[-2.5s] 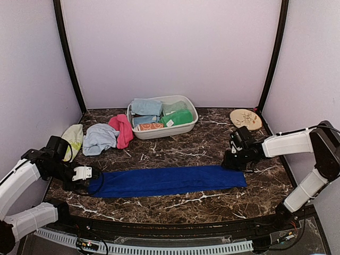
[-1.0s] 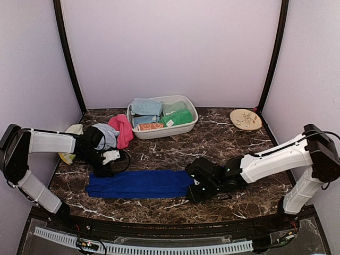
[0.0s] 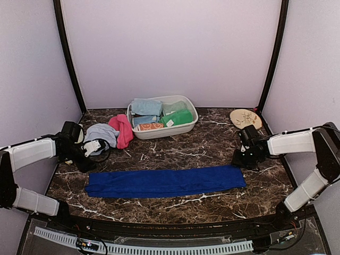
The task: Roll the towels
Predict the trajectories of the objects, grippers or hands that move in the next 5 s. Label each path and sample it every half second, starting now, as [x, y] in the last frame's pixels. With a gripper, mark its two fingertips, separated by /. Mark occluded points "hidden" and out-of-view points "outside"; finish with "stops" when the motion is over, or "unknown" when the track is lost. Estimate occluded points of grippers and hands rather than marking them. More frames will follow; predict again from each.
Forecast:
dark blue towel: [166, 182] [166, 182] [177, 177] [175, 175] [163, 175] [154, 176] [166, 171] [177, 176] [168, 175] [156, 174] [153, 173]
robot's left gripper: [89, 156]/[95, 168] [88, 160]/[93, 172] [94, 165]/[98, 176] [110, 169]/[113, 179] [93, 160]/[98, 169] [92, 160]/[96, 169] [106, 164]/[108, 174] [121, 181]/[121, 187] [113, 170]/[113, 170] [90, 156]/[90, 156] [87, 155]/[87, 155]
robot's right gripper: [232, 163]/[240, 165] [226, 169]/[231, 170] [240, 157]/[240, 157] [248, 148]/[248, 148] [180, 149]/[180, 149] [132, 159]/[132, 159] [191, 134]/[191, 134] [230, 159]/[230, 159] [231, 153]/[238, 153] [215, 184]/[222, 180] [214, 186]/[221, 181]

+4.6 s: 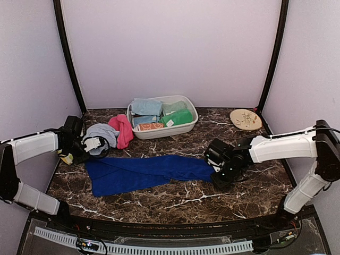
dark blue towel: [153, 173] [153, 173] [153, 173] [157, 152] [156, 143] [156, 161] [159, 169] [158, 175] stops
robot's left gripper: [86, 155]/[86, 155] [87, 155]/[87, 155] [87, 153]/[87, 153] [77, 112]/[77, 112] [53, 101]/[53, 101] [77, 144]/[77, 144] [94, 146]/[94, 146] [94, 161]/[94, 161] [95, 162]/[95, 162] [96, 166]/[96, 166] [96, 165]/[96, 165]
robot's right gripper: [215, 186]/[222, 181] [214, 187]/[220, 183] [218, 183]/[218, 183] [236, 141]/[236, 141] [266, 119]/[266, 119] [242, 145]/[242, 145] [232, 148]/[232, 148] [233, 162]/[233, 162] [229, 163]/[233, 162] [231, 180]/[236, 180] [237, 194]/[239, 194]

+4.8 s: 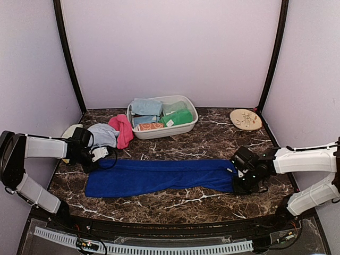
robot's left gripper: [96, 164]/[96, 164] [97, 166]/[97, 167] [98, 166]/[99, 169] [98, 183]/[98, 186] [97, 174]/[97, 176] [96, 175]/[96, 177] [93, 182]/[93, 185] [97, 184]/[96, 186] [94, 197]/[94, 197] [92, 198]/[92, 199] [93, 200]/[93, 200]
robot's right gripper: [235, 193]/[237, 193] [232, 180]/[236, 179] [234, 189]/[237, 189] [234, 189]/[237, 189] [235, 189]/[240, 190] [242, 188]/[242, 188] [251, 189]/[251, 189] [250, 180]/[250, 180] [251, 174]/[251, 174] stops

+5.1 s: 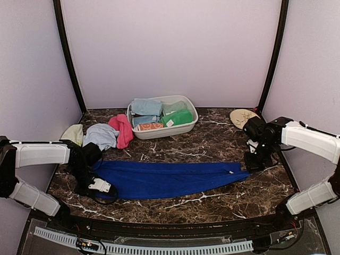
dark blue towel: [161, 178] [158, 178] [162, 176] [167, 173] [166, 164] [160, 153] [158, 172] [164, 179] [166, 173] [168, 175] [168, 177]
robot's left gripper: [94, 198]/[94, 198] [95, 177]/[95, 177] [92, 199]/[89, 203] [92, 198]/[92, 198] [86, 125]/[86, 125] [52, 104]/[52, 104] [48, 134]/[48, 134] [84, 147]/[84, 147] [92, 139]/[92, 139] [89, 140]/[89, 140] [101, 149]/[101, 155]
robot's right gripper: [251, 171]/[251, 171] [252, 165]/[252, 165] [252, 164]/[252, 164] [251, 164]/[251, 164] [256, 139]/[256, 139] [279, 125]/[279, 125] [276, 141]/[276, 141] [249, 142]/[249, 142] [244, 141]/[244, 141] [245, 144]/[245, 144] [246, 152]/[246, 152]

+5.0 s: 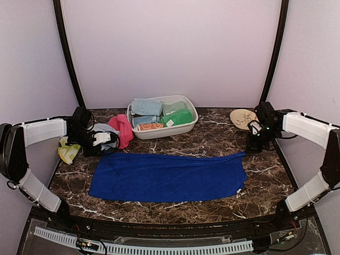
robot's left gripper: [101, 149]/[101, 155] [106, 155]/[106, 160] [105, 152]/[105, 157] [105, 152]/[105, 156] [106, 154]/[106, 154] [100, 142]/[100, 142] [107, 155]/[106, 164] [108, 151]/[107, 158] [107, 155]/[107, 156] [107, 151]/[107, 151] [106, 147]/[105, 150]
robot's right gripper: [246, 152]/[246, 152] [246, 152]/[246, 152] [245, 151]/[245, 151] [245, 150]/[245, 150] [245, 150]/[245, 150] [244, 145]/[244, 145] stops

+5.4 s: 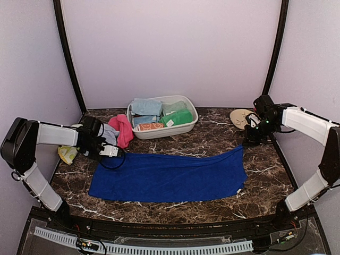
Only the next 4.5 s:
dark blue towel: [169, 176] [169, 176] [168, 175] [168, 173] [169, 171] [167, 167] [165, 169] [164, 172] [165, 173] [167, 174]
robot's left gripper: [105, 149]/[104, 155] [106, 150]/[104, 155] [105, 151]/[105, 151] [102, 148]/[102, 148] [100, 140]/[100, 140] [95, 140]/[95, 140] [92, 144]/[92, 144] [91, 161]/[91, 161] [90, 169]/[90, 170] [86, 166]/[88, 176]
robot's right gripper: [243, 145]/[243, 145] [243, 145]/[243, 145] [243, 145]/[243, 145] [243, 142]/[243, 142] [243, 135]/[243, 135] [240, 141]/[240, 141] [245, 157]/[245, 157] [247, 169]/[247, 169] [249, 175]/[249, 175] [248, 174]/[255, 176]

